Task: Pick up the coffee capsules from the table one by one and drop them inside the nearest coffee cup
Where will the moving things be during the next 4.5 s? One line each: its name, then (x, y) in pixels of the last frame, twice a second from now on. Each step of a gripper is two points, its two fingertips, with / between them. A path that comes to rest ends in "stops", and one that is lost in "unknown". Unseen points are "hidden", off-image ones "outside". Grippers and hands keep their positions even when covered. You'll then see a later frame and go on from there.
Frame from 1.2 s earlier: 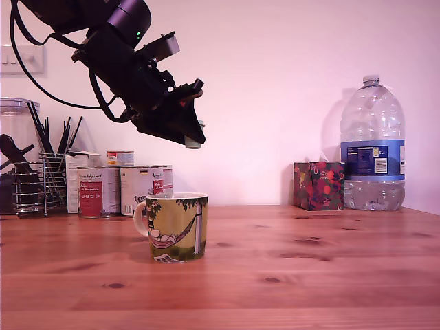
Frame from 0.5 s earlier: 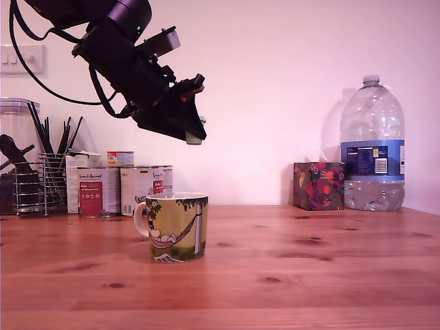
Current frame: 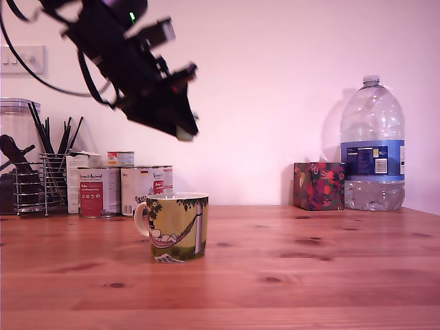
pale green coffee capsule: (186, 126) (164, 129) (159, 126) (166, 137) (171, 160) (173, 182) hidden hidden hidden hidden
gripper: (184, 134)/(195, 131) (163, 138)/(175, 135) (156, 135)/(167, 132) (161, 142)/(173, 139) (170, 166)/(181, 165) (168, 202)/(180, 202) (170, 202)/(181, 202) (163, 196)/(198, 196) (175, 156)/(197, 154) (174, 123)/(175, 123)

